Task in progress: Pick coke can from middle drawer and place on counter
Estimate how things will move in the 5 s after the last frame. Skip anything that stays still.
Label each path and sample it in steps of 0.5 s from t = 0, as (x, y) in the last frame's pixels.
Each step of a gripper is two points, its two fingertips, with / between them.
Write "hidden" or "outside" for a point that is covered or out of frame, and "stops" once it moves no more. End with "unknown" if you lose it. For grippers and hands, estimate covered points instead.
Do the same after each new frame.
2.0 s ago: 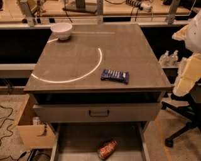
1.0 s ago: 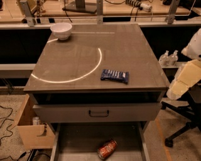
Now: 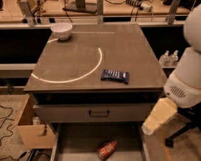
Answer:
robot gripper: (146, 131)/(182, 108) (129, 128)/(173, 108) (126, 126)/(176, 113) (120, 129)/(169, 123) (110, 136)/(156, 142) (102, 141)/(145, 156) (98, 141)/(139, 159) (98, 142)/(138, 160) (99, 144)/(137, 160) (100, 143)/(135, 159) (100, 143)/(134, 158)

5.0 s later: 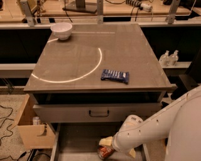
robot gripper: (100, 143)/(134, 158) (100, 142)/(133, 158) (101, 139)/(132, 158) (101, 138)/(131, 158) (101, 136)/(131, 157) (101, 136)/(130, 157) (101, 138)/(130, 157) (101, 139)/(130, 157) (100, 140)/(131, 157) (99, 142)/(129, 159) (99, 143)/(127, 160)

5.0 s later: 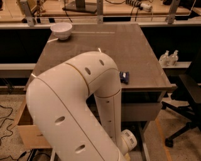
robot gripper: (99, 143)/(127, 160) (98, 143)/(125, 160) (100, 144)/(119, 159) (103, 145)/(115, 155) (104, 146)/(112, 153) (105, 146)/(114, 153) (108, 147)/(117, 153) (116, 151)/(127, 155) (124, 154)/(136, 156) (129, 156)/(142, 156) (133, 157)/(145, 156)

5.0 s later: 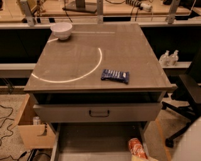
red coke can: (138, 151) (141, 150) (146, 145) (156, 146) (156, 143) (159, 127) (166, 108) (171, 99) (174, 92) (175, 81) (170, 72)
robot gripper: (133, 157)/(145, 156) (136, 156)/(149, 154) (141, 152)/(154, 149) (152, 151)/(163, 149) (152, 148)/(163, 146) (155, 133)/(167, 131) (161, 114)/(174, 110) (168, 104)/(180, 98) (171, 97)/(183, 89) (171, 88)/(183, 78) (165, 80)/(178, 69)

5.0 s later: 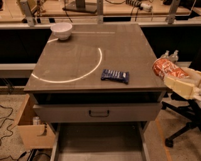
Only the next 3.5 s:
red coke can: (170, 72) (156, 65) (140, 58) (123, 54) (106, 52) (106, 52) stops
robot gripper: (165, 80)/(178, 69) (151, 70)/(163, 60) (137, 62)/(148, 52) (121, 57)/(130, 49) (106, 56)/(114, 48) (106, 56)/(113, 48) (105, 57)/(113, 49) (104, 58)/(112, 49)

